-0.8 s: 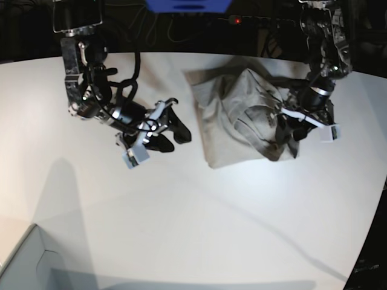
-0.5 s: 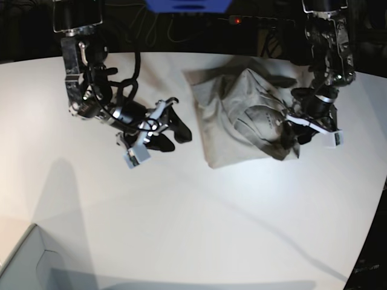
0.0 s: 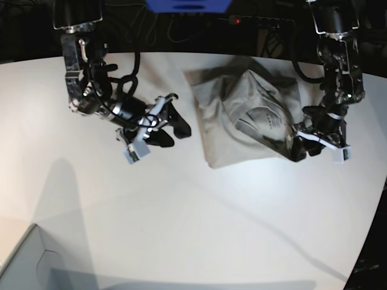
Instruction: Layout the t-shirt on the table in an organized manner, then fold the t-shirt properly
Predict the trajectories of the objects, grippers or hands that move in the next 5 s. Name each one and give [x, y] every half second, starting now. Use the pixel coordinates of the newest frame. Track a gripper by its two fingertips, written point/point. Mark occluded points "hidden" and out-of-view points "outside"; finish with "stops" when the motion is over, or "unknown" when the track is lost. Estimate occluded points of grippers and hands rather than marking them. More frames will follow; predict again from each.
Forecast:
grey t-shirt: [246, 117] [248, 117] [249, 117] [249, 117] [249, 117] [249, 116] [253, 114] [265, 113] [277, 110] stops
robot's left gripper: [312, 161]/[298, 165] [322, 160]/[309, 165] [323, 156]/[309, 160] [324, 135]/[304, 138] [290, 92]/[271, 98] [275, 92]/[268, 94] [308, 96]/[307, 96] [315, 102]/[314, 102] [333, 104]/[333, 104] [353, 109]/[338, 118] [377, 108]/[364, 120]
robot's right gripper: [188, 141]/[173, 150] [184, 140]/[169, 149] [182, 140]/[167, 149] [181, 140]/[166, 149] [181, 140]/[166, 149] [181, 137]/[166, 146] [181, 137]/[166, 146] [181, 133]/[166, 142] [181, 131]/[166, 139] [181, 125]/[167, 134] [182, 124]/[168, 133]

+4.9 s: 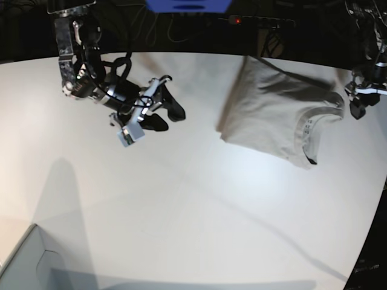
grey t-shirt: [278, 111] [276, 111] [275, 112] [274, 112] [235, 128] [204, 136] [180, 139] [174, 140] stops
robot's left gripper: [372, 108]/[359, 120] [365, 121]/[348, 130] [336, 137]/[316, 142] [313, 142]/[296, 144] [266, 167]/[263, 166] [192, 181]/[189, 179] [178, 189]/[176, 187] [166, 186]/[163, 182] [152, 225]/[134, 204] [245, 209]/[225, 199] [316, 104]/[316, 104]
robot's right gripper: [182, 124]/[168, 134] [182, 118]/[167, 128] [182, 115]/[168, 125] [160, 121]/[145, 128] [124, 131]/[109, 135] [88, 122]/[73, 122] [81, 122]/[67, 122] [81, 123]/[67, 123] [82, 123]/[68, 123] [77, 112]/[74, 113] [78, 62]/[77, 62]

